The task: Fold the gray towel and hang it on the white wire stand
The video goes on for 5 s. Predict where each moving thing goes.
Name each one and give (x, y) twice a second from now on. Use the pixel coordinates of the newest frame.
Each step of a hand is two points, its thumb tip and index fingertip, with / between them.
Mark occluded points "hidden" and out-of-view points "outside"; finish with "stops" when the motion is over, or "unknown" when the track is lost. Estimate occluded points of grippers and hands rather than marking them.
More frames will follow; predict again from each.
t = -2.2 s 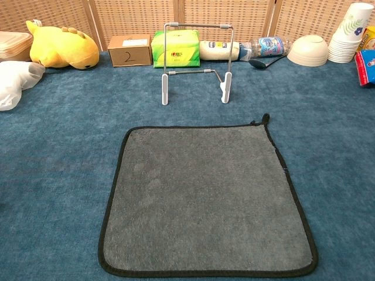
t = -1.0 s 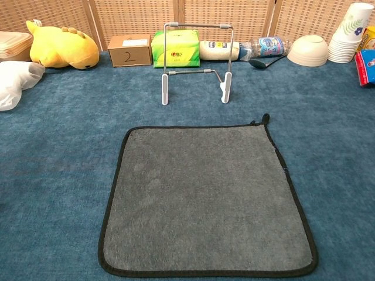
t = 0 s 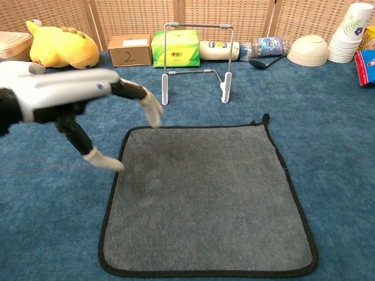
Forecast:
left robot hand: (123, 169)/(156, 126) (161, 223)/(207, 170) (182, 266)/(233, 202) (191, 277)/(242, 211) (199, 280)/(249, 216) (207, 280)/(256, 220) (210, 277)/(257, 220) (212, 261)/(253, 215) (216, 245)/(253, 209) (215, 267)/(256, 222) (213, 278)/(258, 228)

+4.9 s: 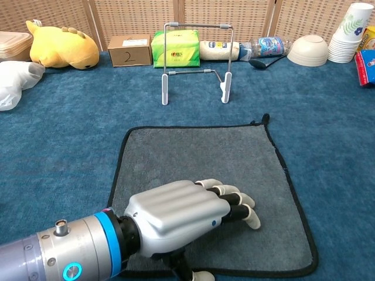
gray and blue towel: (206, 198) (206, 198) (206, 197) (207, 196) (207, 195) (206, 194) (202, 188) (200, 178) (199, 166) (200, 160) (200, 157)
left robot hand: (213, 277)/(258, 228) (213, 278)/(257, 228) (216, 266)/(256, 215) (214, 249)/(250, 204) (216, 245)/(232, 224) (213, 237)/(214, 228) (213, 212)/(213, 203) (211, 177)/(210, 170) (206, 149)/(206, 143) (211, 140)/(212, 134) (214, 138)/(216, 131)

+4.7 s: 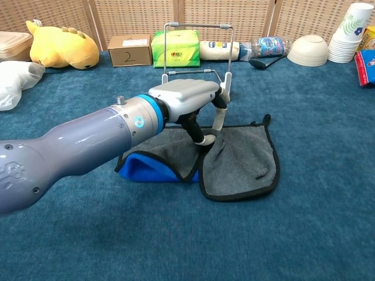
left robot hand: (215, 138)/(216, 132) (213, 138)/(216, 131) (214, 138)/(224, 119) (212, 136)/(230, 98) (211, 132)/(229, 87) (208, 129)/(227, 85) (193, 131)/(213, 92) (161, 156)/(182, 121) (159, 163)/(172, 137) (162, 155)/(159, 143) (162, 152)/(172, 132)

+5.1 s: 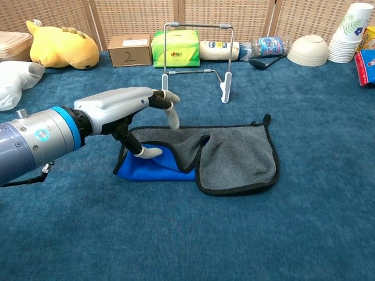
left robot hand: (162, 152)/(176, 129) (165, 157)/(168, 148) (161, 143)/(154, 136) (152, 126)/(145, 122) (147, 129)/(139, 125) (142, 129)/(156, 91) (145, 127)/(160, 75) (106, 125)/(127, 78) (28, 130)/(48, 83) (0, 126)/(13, 74) (0, 122)/(6, 68)
right robot hand: outside outside outside outside outside outside outside outside (374, 108)/(357, 51) (321, 134)/(278, 78) (276, 165)/(230, 115)

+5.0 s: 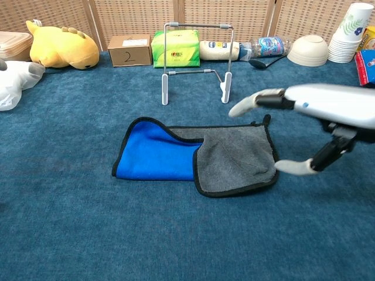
left robot hand: (0, 122)/(6, 68) (0, 124)/(8, 73) (0, 124)/(6, 71) (0, 124)/(11, 71) (0, 124)/(13, 71) (0, 123)/(14, 70) (0, 122)/(11, 68) (0, 121)/(8, 67) (0, 122)/(7, 68) stops
right robot hand: (276, 165)/(230, 115) (261, 188)/(216, 139) (250, 190)/(204, 143) (253, 191)/(208, 146) (252, 193)/(207, 148) (247, 191)/(203, 147) (238, 179)/(195, 132) (222, 177)/(183, 130) (217, 177)/(190, 146) (210, 179)/(189, 159) (204, 179)/(196, 171)

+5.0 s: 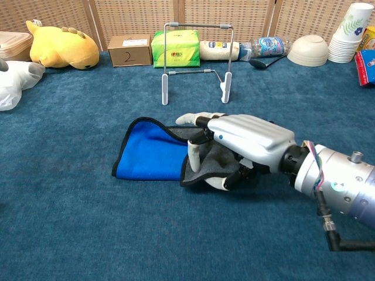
left robot hand: (0, 123)/(7, 70) (0, 121)/(6, 67) (0, 118)/(6, 63) outside outside outside outside (0, 108)/(2, 51) outside outside outside
right robot hand: (204, 179)/(196, 171) (219, 164)/(214, 157) (240, 142)/(237, 138) (236, 132)/(235, 127) (236, 123)/(234, 117) (241, 121)/(232, 105) (255, 117)/(236, 93) (266, 131)/(238, 104) (266, 157)/(236, 127) (272, 164)/(243, 138) (290, 165)/(262, 142)

